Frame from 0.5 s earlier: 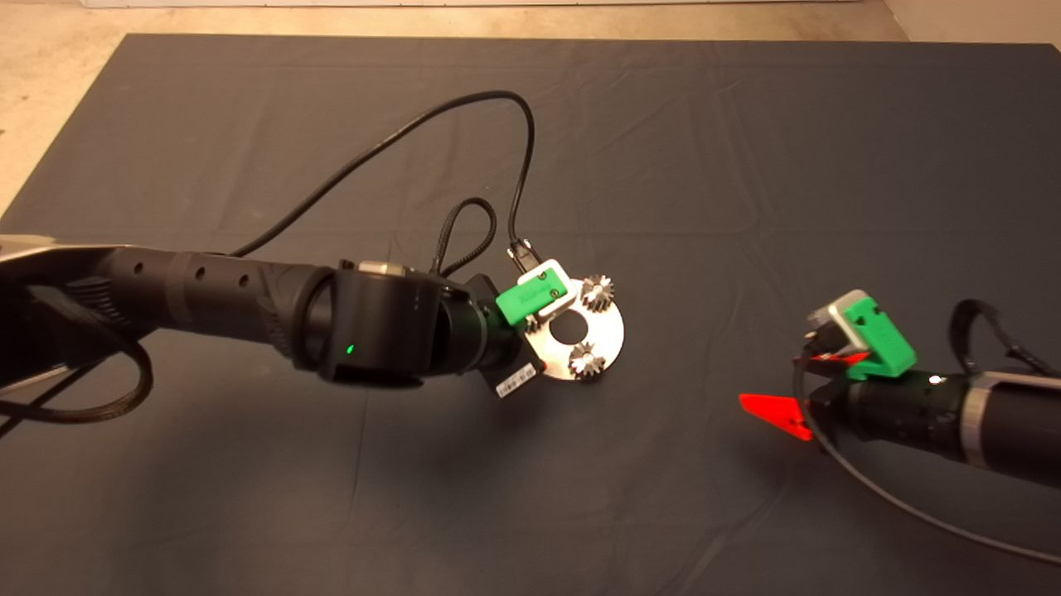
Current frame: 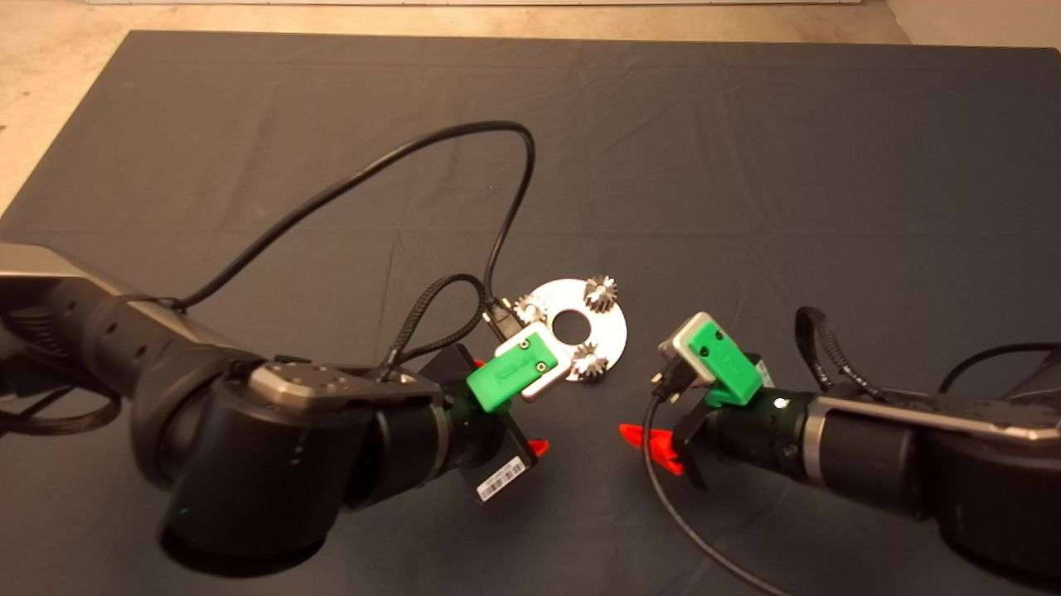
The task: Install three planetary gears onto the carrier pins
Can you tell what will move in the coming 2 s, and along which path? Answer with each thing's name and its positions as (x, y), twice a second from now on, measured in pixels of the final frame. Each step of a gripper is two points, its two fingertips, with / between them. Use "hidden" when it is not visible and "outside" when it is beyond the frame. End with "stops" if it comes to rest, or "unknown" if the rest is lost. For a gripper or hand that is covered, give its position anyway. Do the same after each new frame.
robot's left gripper: (499, 382)/(539, 437) (471, 398)/(513, 452) (411, 416)/(456, 462) (388, 467)/(434, 510) (376, 472)/(422, 513)
robot's right gripper: (630, 420)/(675, 373) (599, 465)/(643, 414) (671, 439)/(718, 399) (775, 425)/(830, 395) (759, 451)/(808, 420)

